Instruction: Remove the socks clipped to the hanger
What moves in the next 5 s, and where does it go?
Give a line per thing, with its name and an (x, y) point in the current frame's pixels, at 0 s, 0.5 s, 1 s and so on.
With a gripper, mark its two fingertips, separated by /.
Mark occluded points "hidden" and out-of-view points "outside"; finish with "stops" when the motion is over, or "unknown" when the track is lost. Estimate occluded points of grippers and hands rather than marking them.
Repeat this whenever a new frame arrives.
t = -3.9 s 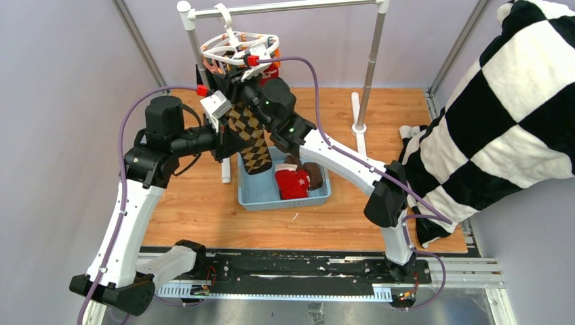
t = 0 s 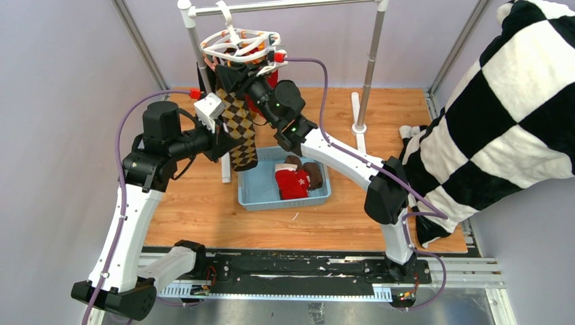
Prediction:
left gripper: (240, 141)/(238, 145) (240, 141)/(238, 145) (238, 142)/(236, 146) (232, 145)/(231, 149) (230, 142)/(228, 146) (227, 138)/(225, 143) (226, 136)/(224, 141) (228, 136)/(226, 140) (230, 136)/(228, 140) stops
right gripper: (217, 68)/(223, 65) (217, 66)/(223, 63) (218, 66)/(224, 63) (221, 70)/(227, 68) (233, 77)/(242, 86) (245, 83)/(257, 104) (254, 84)/(267, 109) (258, 75)/(268, 96) (263, 67)/(270, 82) (267, 59)/(272, 68) (276, 52)/(278, 57)

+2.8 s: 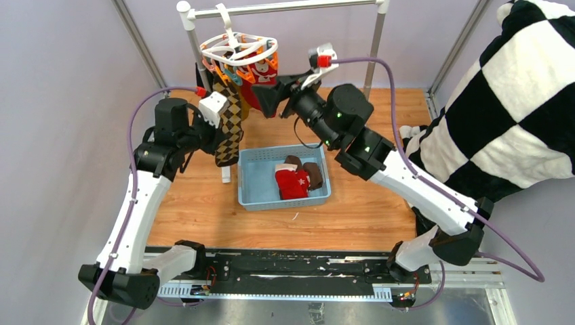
brown argyle sock: (228, 126) (229, 125) (230, 123) (230, 122) (231, 121) (233, 118) (246, 116) (256, 118) (260, 121) (258, 124) (259, 126)
brown argyle sock: hidden hidden hidden hidden (216, 79) (223, 79) (259, 90) (278, 108) (276, 123) hidden hidden
white round clip hanger: (239, 48) (239, 48) (238, 47) (238, 46) (237, 45) (244, 39) (270, 38) (283, 43) (283, 51) (277, 51) (278, 54)
left gripper: (226, 136)/(224, 141) (227, 136)/(226, 141) (229, 136)/(227, 140) (231, 136)/(229, 140) (233, 136)/(231, 139) (233, 134)/(231, 138) (239, 133)/(238, 136) (248, 134)/(246, 138) (254, 136)/(252, 139) stops
right gripper: (252, 87)/(266, 115) (257, 79)/(268, 101) (261, 71)/(270, 88) (265, 62)/(271, 74) (269, 54)/(273, 61) (289, 53)/(292, 58) (315, 50)/(318, 54) (321, 54)/(326, 68) (302, 74)/(311, 104) (265, 92)/(274, 118) (259, 91)/(267, 114)

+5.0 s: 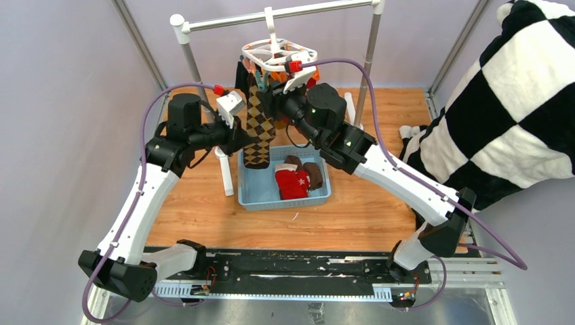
right gripper: (259, 91)/(267, 113) (255, 101)/(265, 123) (243, 91)/(253, 113) (243, 83)/(250, 106) (255, 80)/(264, 103) (261, 80)/(269, 102) (263, 78)/(270, 99) (265, 72)/(270, 91) (267, 66)/(272, 85) (269, 65)/(276, 81) (267, 73)/(275, 87)

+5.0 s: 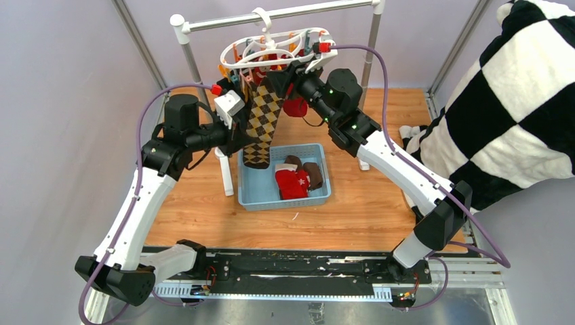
brown argyle sock: (263, 124) (262, 124) (256, 139) (251, 150) (251, 153) (260, 158) (270, 162) (287, 168) (297, 171) stops
left gripper: (258, 139)/(256, 143) (258, 138)/(256, 142) (257, 138)/(255, 141) (255, 138)/(253, 142) (256, 143)/(254, 146) (248, 140)/(251, 150) (240, 136)/(248, 154) (224, 133)/(235, 156) (213, 127)/(226, 151) (210, 123)/(225, 148) (208, 117)/(225, 143)
right gripper: (267, 74)/(275, 88) (266, 74)/(273, 87) (265, 72)/(275, 90) (266, 77)/(275, 98) (278, 112)/(267, 133) (279, 129)/(272, 144) (279, 146)/(278, 154) (299, 158)/(301, 167) (309, 153)/(312, 165) (304, 163)/(308, 178) (265, 143)/(271, 162)

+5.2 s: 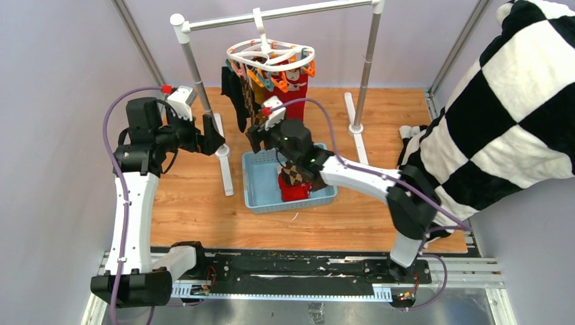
brown argyle sock: (252, 111) (252, 110) (241, 121) (245, 129) (249, 136) (251, 138) (252, 137) (252, 138) (251, 137) stops
left gripper: (208, 115)/(225, 141) (202, 112)/(220, 137) (202, 115)/(223, 140) (218, 130)/(231, 147) (236, 146)/(240, 155) (245, 153)/(245, 159) stops
right gripper: (247, 131)/(254, 151) (246, 117)/(254, 135) (241, 123)/(245, 128) (244, 135)/(247, 140) (249, 145)/(250, 150) (258, 136)/(253, 144) (270, 116)/(255, 129) (240, 95)/(249, 116) (232, 86)/(244, 108) (234, 79)/(245, 98) (237, 77)/(246, 95)

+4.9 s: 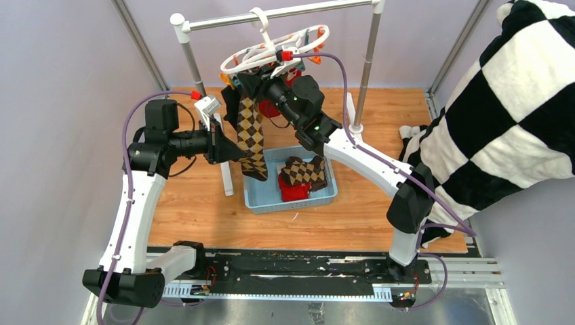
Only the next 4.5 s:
brown argyle sock: (251, 134) (249, 136) (249, 136) (250, 136) (250, 151) (248, 162) (246, 164) (245, 166) (261, 166) (285, 176)
white round clip hanger: (274, 49) (274, 49) (272, 49) (273, 50) (275, 53) (273, 49) (272, 51) (271, 54) (267, 56) (264, 57)
left gripper: (249, 154)/(248, 158) (247, 154)/(246, 157) (247, 154)/(246, 158) (248, 155)/(247, 159) (248, 155)/(247, 159) (246, 155)/(246, 158) (244, 154)/(243, 158) (242, 155)/(241, 159) (224, 135)/(239, 159) (207, 123)/(223, 149)
right gripper: (237, 76)/(246, 94) (233, 83)/(244, 98) (239, 81)/(250, 97) (236, 79)/(247, 97) (239, 75)/(248, 91) (235, 93)/(247, 116) (254, 127)/(250, 152) (250, 149)/(249, 157) (265, 153)/(266, 158) (299, 155)/(303, 168)

